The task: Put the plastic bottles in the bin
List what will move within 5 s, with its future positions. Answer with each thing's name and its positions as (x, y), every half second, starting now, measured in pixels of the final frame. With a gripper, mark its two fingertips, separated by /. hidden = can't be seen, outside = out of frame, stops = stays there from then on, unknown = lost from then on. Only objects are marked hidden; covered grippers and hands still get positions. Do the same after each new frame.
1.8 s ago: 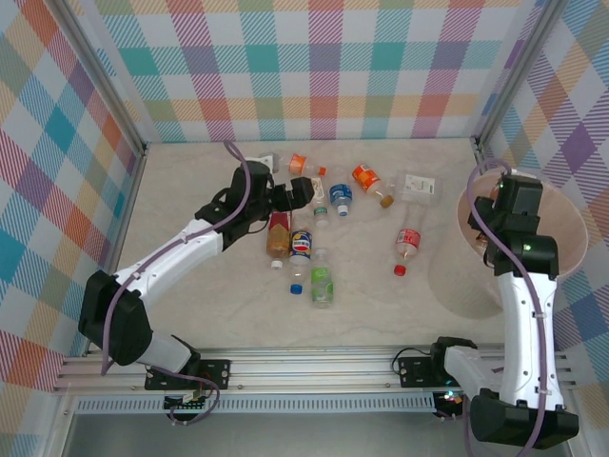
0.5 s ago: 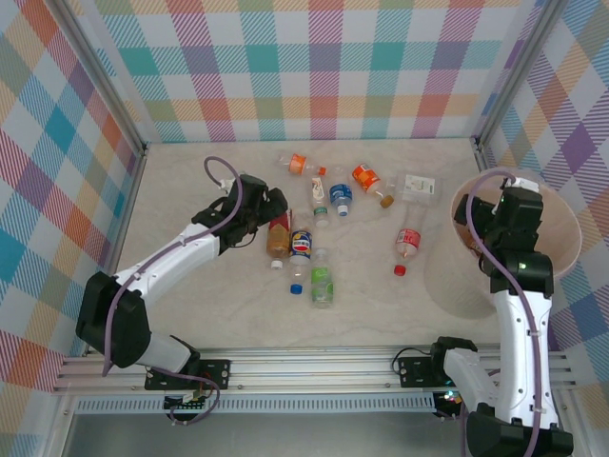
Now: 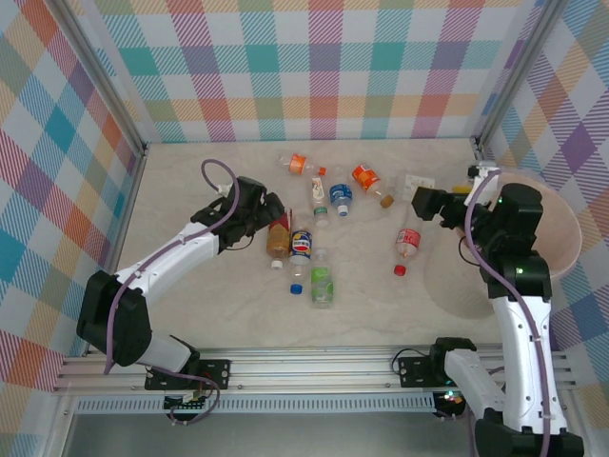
amber tea bottle with red label: (279, 235) (279, 235) (279, 236) (279, 236) (283, 229) (294, 214) (306, 199) (320, 192) (338, 198) (346, 201) (375, 196)
robot's left gripper: (243, 223)/(273, 206) (245, 248)/(275, 234) (257, 250)/(286, 246) (263, 251)/(290, 250) (266, 245)/(287, 244) (272, 229)/(292, 228) (293, 214)/(310, 215) (316, 208)/(333, 213) (330, 214)/(346, 221) (330, 212)/(351, 222) (308, 199)/(338, 209)
robot's right gripper: (418, 188)/(452, 188) (361, 197)/(391, 190) (359, 194)/(390, 188) (360, 193)/(392, 188) (361, 193)/(393, 189) (361, 190)/(393, 190) (343, 185)/(367, 193) (330, 177)/(350, 185) (330, 177)/(347, 187) (337, 177)/(352, 185) (362, 169)/(382, 174)

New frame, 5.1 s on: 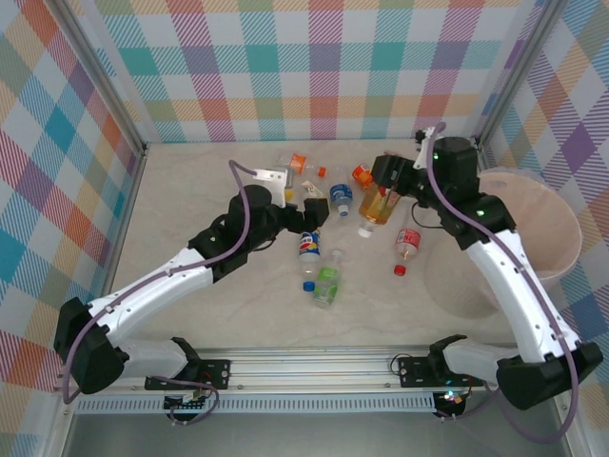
amber tea bottle with red label: (382, 194) (444, 186) (494, 207) (502, 240) (494, 248) stops
robot's left gripper: (293, 194)/(325, 200) (270, 200)/(306, 198) (268, 202)/(303, 197) (260, 203)/(294, 193) (258, 206)/(291, 195) (257, 209)/(289, 197) (255, 214)/(287, 200) (256, 216)/(287, 202) (253, 219)/(283, 204) (249, 225)/(280, 210) (248, 226)/(279, 211)
robot's right gripper: (375, 164)/(396, 169) (442, 149)/(469, 155) (495, 166)/(527, 175) (501, 202)/(531, 210) (488, 207)/(526, 216) (491, 198)/(537, 211) (466, 181)/(506, 196) (375, 180)/(410, 180) (357, 194)/(392, 198) (377, 202)/(410, 212) (392, 207)/(424, 217)

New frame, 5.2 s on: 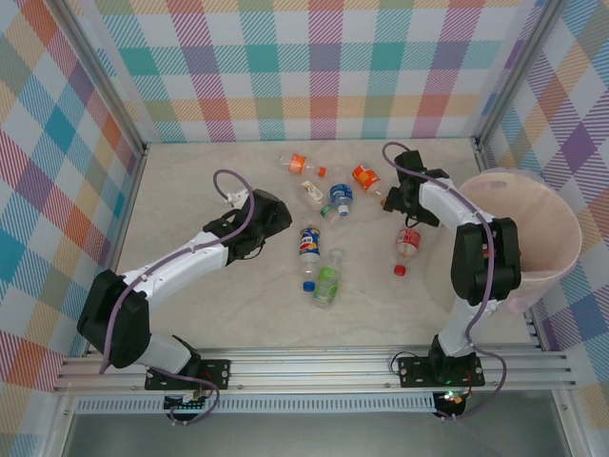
clear cola bottle with red cap: (408, 240) (403, 239) (398, 236) (398, 231) (406, 199) (440, 172) (507, 189) (487, 217) stops
robot's left gripper: (248, 227)/(278, 212) (248, 228)/(278, 212) (248, 228)/(278, 212) (248, 228)/(278, 213) (260, 225)/(290, 211) (266, 224)/(295, 211) (268, 225)/(297, 212) stops
robot's right gripper: (397, 208)/(428, 218) (389, 217)/(417, 226) (389, 217)/(413, 224) (393, 207)/(409, 211) (391, 165)/(407, 167) (443, 117)/(463, 117) (523, 132)/(547, 140) (484, 185)/(506, 192) (469, 190)/(497, 198) (467, 180)/(498, 190) (446, 165)/(474, 167)

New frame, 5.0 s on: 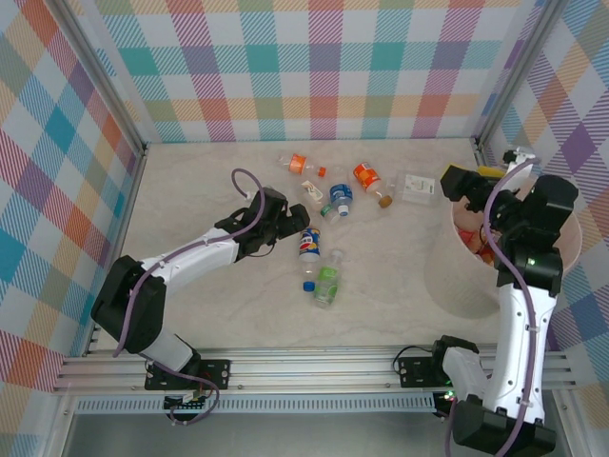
orange-label bottle with gold cap: (371, 183) (371, 183) (371, 183) (371, 183) (369, 184) (364, 186) (373, 154) (401, 145) hidden hidden hidden
robot's left gripper: (271, 228)/(300, 216) (271, 228)/(300, 216) (268, 230)/(298, 218) (264, 228)/(294, 216) (262, 231)/(292, 219) (261, 231)/(292, 218) (271, 233)/(300, 221) (272, 239)/(302, 228) (277, 245)/(307, 234) (279, 254)/(309, 243) (278, 255)/(307, 244)
robot's right gripper: (448, 165)/(477, 168) (373, 169)/(398, 163) (338, 171)/(371, 174) (353, 163)/(380, 165) (353, 177)/(375, 174) (354, 182)/(370, 181) (361, 142)/(379, 141) (388, 133)/(409, 131) (471, 143)/(497, 147) (547, 192)/(577, 198) (548, 208)/(586, 214)

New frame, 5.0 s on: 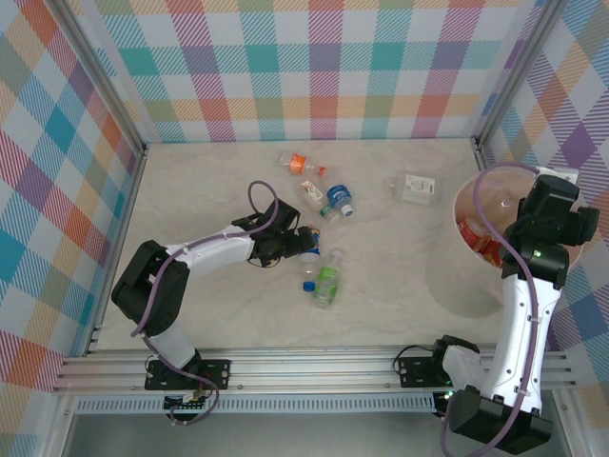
Pepsi bottle with blue cap: (309, 250) (310, 251) (311, 254) (312, 256) (310, 257) (308, 254) (316, 241) (340, 212) (359, 189) (367, 187) (398, 178)
robot's left gripper: (278, 255)/(307, 244) (277, 257)/(307, 246) (280, 259)/(312, 253) (283, 258)/(316, 255) (291, 261)/(320, 264) (288, 271)/(311, 274) (294, 252)/(312, 254) (345, 209)/(356, 213) (356, 211)/(366, 215) (358, 212)/(368, 215) (338, 212)/(361, 216)
robot's right gripper: (548, 208)/(586, 214) (533, 193)/(579, 205) (466, 163)/(501, 177) (453, 163)/(482, 176) (435, 164)/(463, 174) (419, 163)/(447, 171) (390, 168)/(417, 174) (369, 157)/(388, 163) (359, 162)/(370, 166) (361, 163)/(371, 166) (387, 157)/(402, 160)

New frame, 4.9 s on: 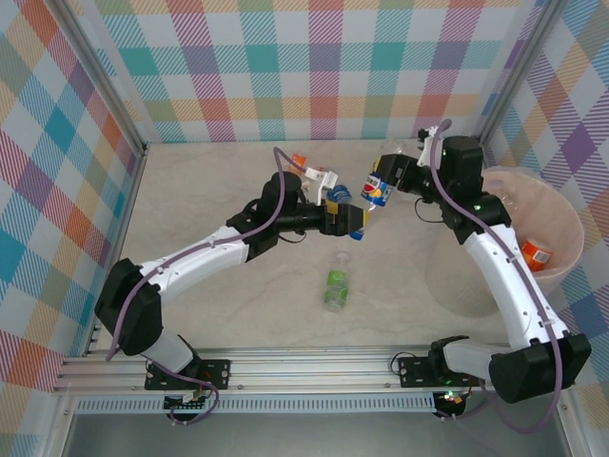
Pepsi bottle with blue cap: (379, 187) (475, 143) (516, 233) (514, 251) (515, 255) (511, 251) (513, 253) (519, 253) (524, 253) (527, 259) (528, 263)
robot's left gripper: (348, 211)/(368, 216) (302, 216)/(333, 216) (300, 219)/(332, 219) (301, 220)/(333, 219) (300, 224)/(332, 222) (297, 226)/(330, 224) (297, 228)/(329, 226) (287, 232)/(319, 226) (259, 238)/(291, 226) (250, 246)/(282, 233) (246, 254)/(277, 240)
robot's right gripper: (379, 162)/(392, 165) (471, 114)/(497, 117) (518, 195)/(544, 200) (521, 217)/(560, 230) (510, 207)/(554, 225) (496, 209)/(538, 226) (483, 181)/(523, 200) (401, 181)/(435, 187) (345, 232)/(380, 235) (325, 270)/(359, 274) (326, 280)/(346, 282)

